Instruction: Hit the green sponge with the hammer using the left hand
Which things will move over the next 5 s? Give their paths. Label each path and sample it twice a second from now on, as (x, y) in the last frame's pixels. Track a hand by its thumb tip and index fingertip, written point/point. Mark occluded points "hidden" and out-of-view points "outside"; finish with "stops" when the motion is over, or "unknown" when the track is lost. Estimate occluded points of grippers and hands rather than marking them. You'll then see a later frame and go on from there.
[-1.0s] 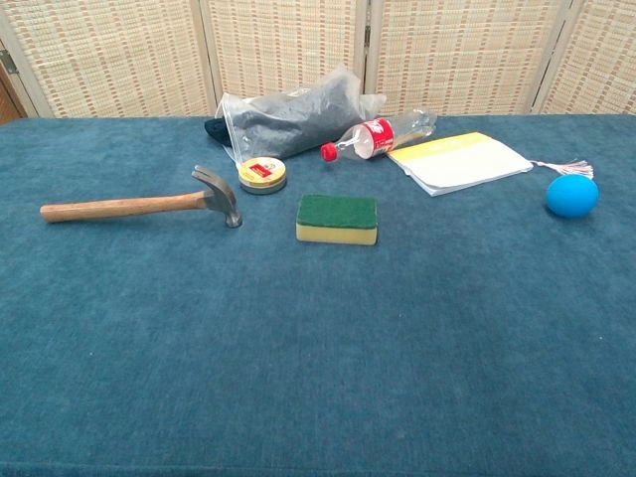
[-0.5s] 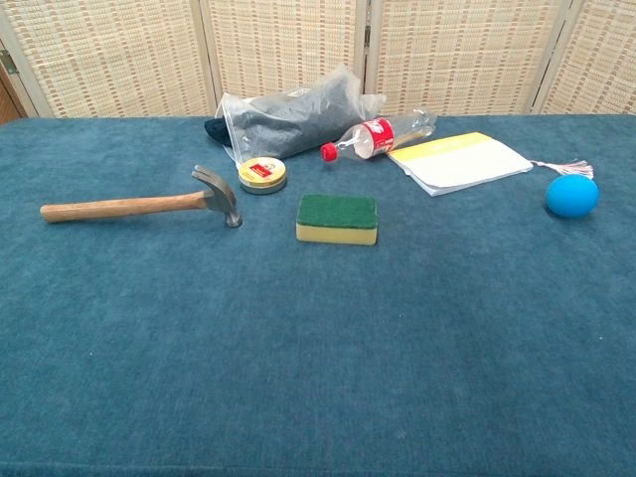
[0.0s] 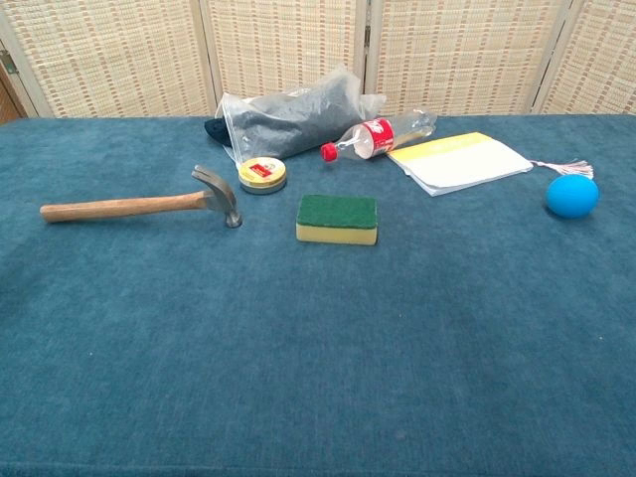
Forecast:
wooden-handled claw hammer: (150, 203) (150, 203) (150, 203) (150, 203) (150, 203) (147, 204) (180, 177) (229, 133) (262, 162) (255, 172) (250, 187)
left robot hand: outside (85, 198)/(124, 152) (126, 206)/(158, 178) (152, 217)/(176, 193) (157, 220)/(175, 197) (164, 209)/(173, 194) (192, 186)/(199, 167) (229, 145)/(237, 116) (270, 173)/(277, 154) (265, 186)/(277, 172) (260, 200)/(266, 182)

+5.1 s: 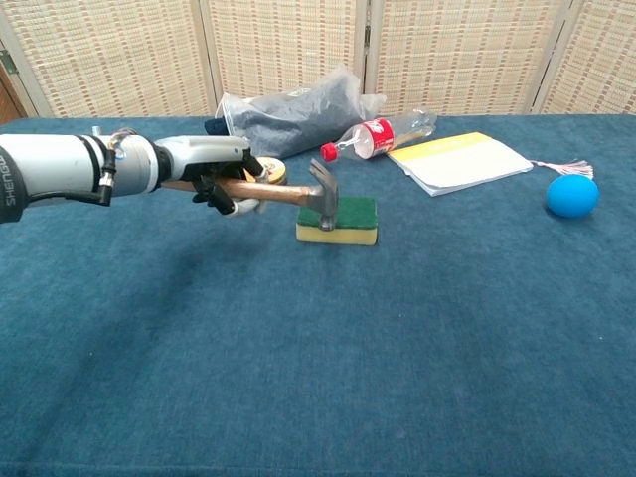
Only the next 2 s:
wooden-handled claw hammer: (248, 190) (237, 171) (192, 173) (175, 198) (172, 204)
left robot hand: (258, 203)/(264, 184) (247, 184)/(254, 168) (202, 184)/(207, 168) (180, 194)/(209, 134) (82, 178)/(106, 100)

